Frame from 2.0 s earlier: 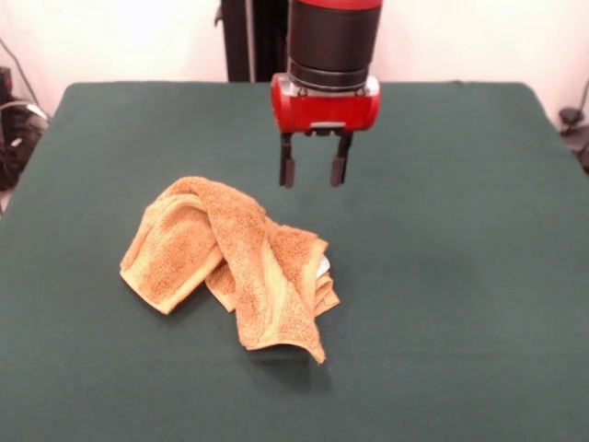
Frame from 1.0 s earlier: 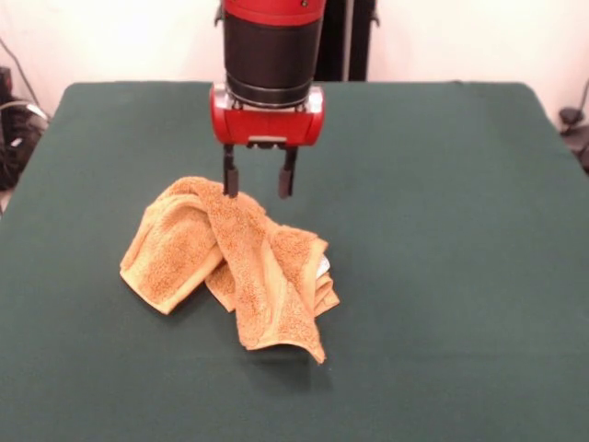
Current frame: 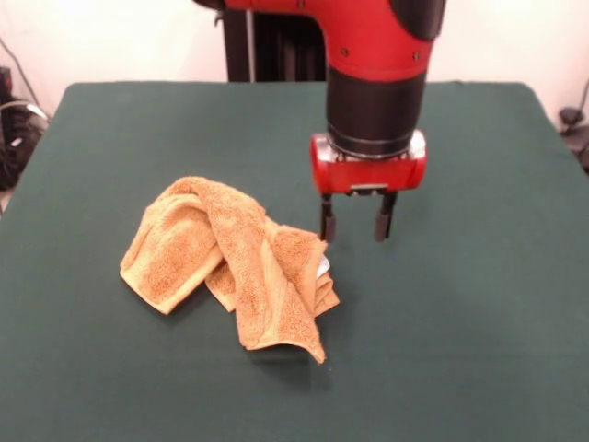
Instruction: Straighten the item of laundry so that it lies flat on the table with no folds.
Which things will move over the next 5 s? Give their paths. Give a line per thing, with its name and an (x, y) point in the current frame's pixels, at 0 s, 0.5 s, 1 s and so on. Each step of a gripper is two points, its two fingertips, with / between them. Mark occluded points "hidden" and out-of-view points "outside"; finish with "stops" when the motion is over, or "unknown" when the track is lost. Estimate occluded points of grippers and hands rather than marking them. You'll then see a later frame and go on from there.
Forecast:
orange towel: (235, 261) (233, 259) (223, 257) (222, 261) (221, 265) (221, 266) (223, 264) (244, 252) (303, 232) (338, 214) (337, 213)
gripper: (378, 241)/(338, 242) (353, 246)/(318, 245) (329, 222)/(293, 220) (325, 279)/(289, 275) (324, 285)/(287, 279) (296, 282)/(294, 281) (299, 281)/(297, 280) (314, 274)/(312, 274) (376, 252)/(374, 252) (410, 233)/(408, 232) (431, 242)/(401, 228)

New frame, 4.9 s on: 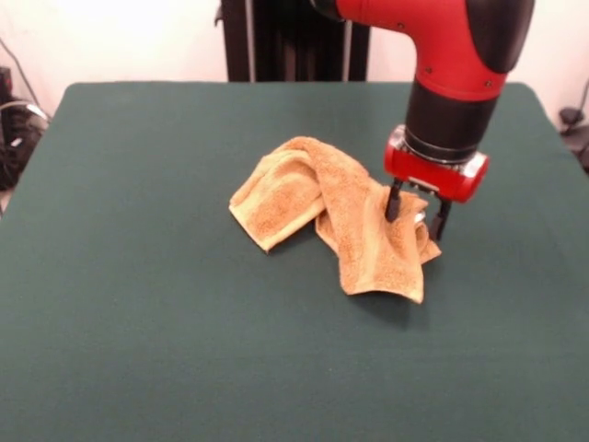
gripper: (429, 241)/(400, 227) (432, 245)/(401, 229) (427, 213)/(395, 197) (403, 164)/(365, 146) (383, 167)/(341, 148) (370, 180)/(331, 160) (339, 198)/(304, 178) (272, 204)/(242, 183) (281, 212)/(253, 191) (313, 232)/(287, 209) (275, 253)/(252, 231)

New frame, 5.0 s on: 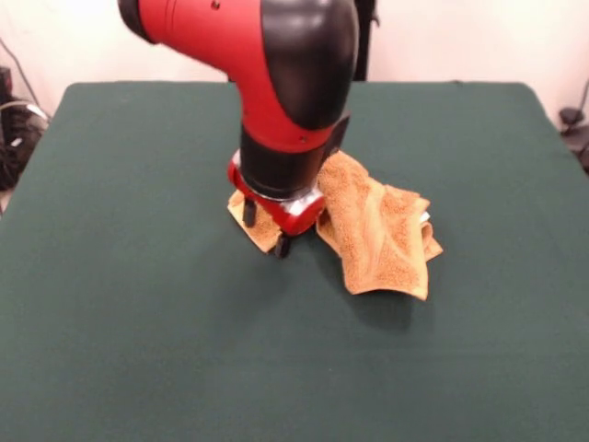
gripper: (281, 252)/(258, 229) (271, 259)/(249, 236) (272, 259)/(249, 237) (273, 259)/(251, 237) (283, 251)/(260, 228) (295, 238)/(271, 216) (306, 226)/(282, 205) (311, 246)/(288, 225) (309, 257)/(286, 237) (309, 257)/(287, 238) (298, 251)/(298, 251)

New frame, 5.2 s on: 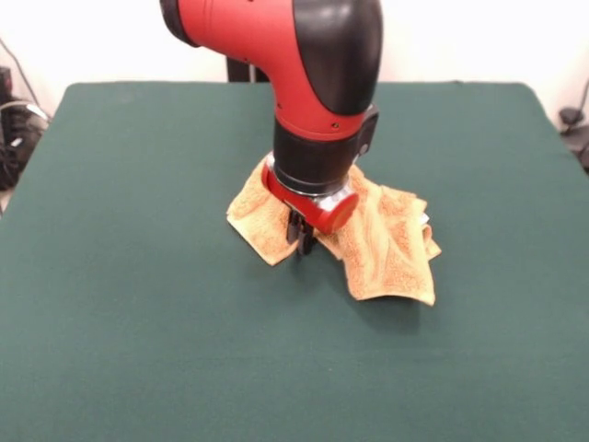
orange towel: (340, 221) (340, 221) (335, 223) (321, 239) (228, 284) (155, 322) (142, 331) stops
gripper: (298, 251)/(298, 251) (297, 251)/(297, 251) (293, 246)/(293, 246) (232, 258)/(232, 258) (127, 267)/(127, 267) (35, 309)/(35, 309) (24, 374)/outside (17, 395)/outside (65, 395)/(29, 368) (188, 374)/(149, 349) (264, 337)/(224, 314)

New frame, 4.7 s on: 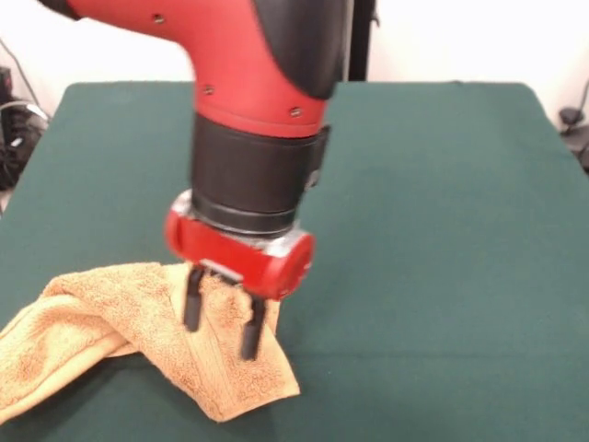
orange towel: (142, 331) (142, 331) (143, 333) (146, 335) (156, 338) (156, 340) (175, 322) (211, 292) (235, 271) (232, 269) (255, 251)
gripper: (222, 364)/(183, 340) (258, 335)/(217, 312) (214, 339)/(177, 315) (273, 388)/(238, 365) (339, 394)/(316, 381) (323, 394)/(323, 394) (317, 332)/(317, 332) (406, 231)/(406, 231) (393, 201)/(393, 201) (373, 199)/(373, 199) (383, 166)/(383, 166)

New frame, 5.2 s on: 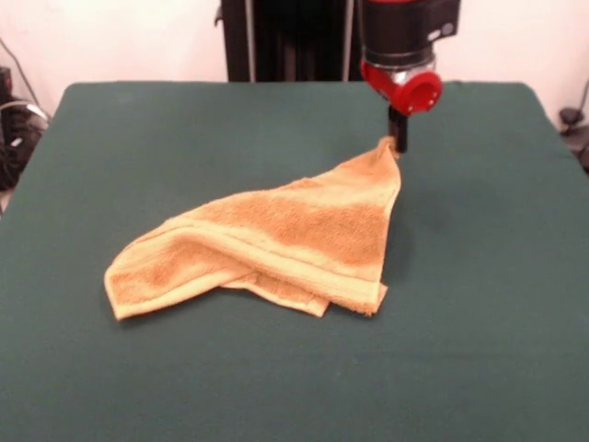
orange towel: (268, 241) (305, 215) (337, 188) (348, 179) (348, 179) (348, 179) (348, 179) (350, 181) (355, 188) stops
gripper: (395, 155)/(395, 155) (427, 137)/(427, 137) (451, 117)/(451, 117) (466, 95)/(454, 83) (469, 88)/(459, 75) (437, 119)/(428, 102) (411, 195)/(402, 177) (438, 265)/(428, 244) (438, 279)/(430, 256) (414, 272)/(414, 272) (386, 230)/(386, 230)

